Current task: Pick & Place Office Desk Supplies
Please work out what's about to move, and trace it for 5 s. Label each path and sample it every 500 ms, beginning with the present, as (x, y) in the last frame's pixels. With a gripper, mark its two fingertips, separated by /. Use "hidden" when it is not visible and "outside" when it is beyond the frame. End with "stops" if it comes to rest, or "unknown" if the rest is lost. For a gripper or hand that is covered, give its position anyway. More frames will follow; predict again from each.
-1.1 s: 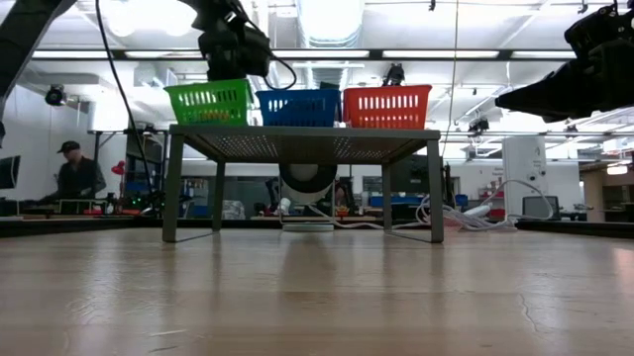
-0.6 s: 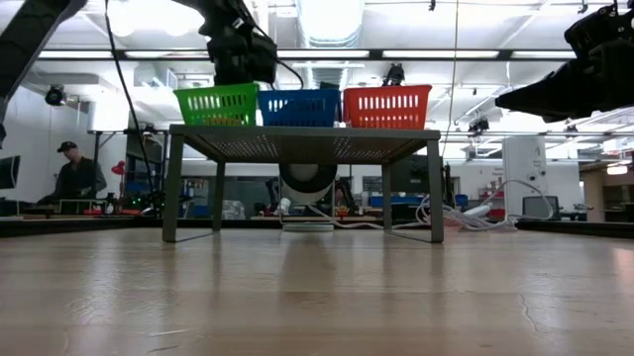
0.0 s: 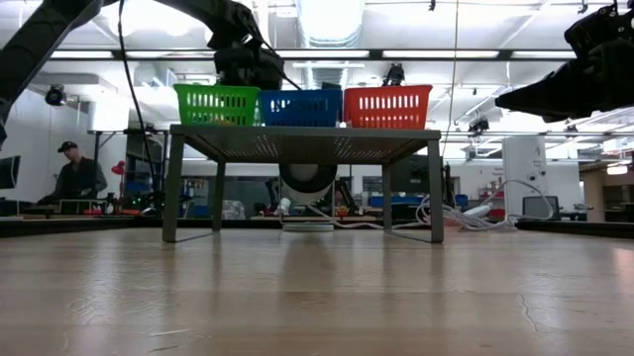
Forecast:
robot's left gripper: (243, 131)/(243, 130) (254, 129)/(254, 127) (252, 133)/(251, 127) (245, 132)/(244, 119) (247, 101)/(244, 85) (263, 26)/(263, 10) (237, 16)/outside (193, 29)/(184, 10) (165, 46)/(152, 31) (166, 72)/(153, 61) (164, 93)/(148, 84)

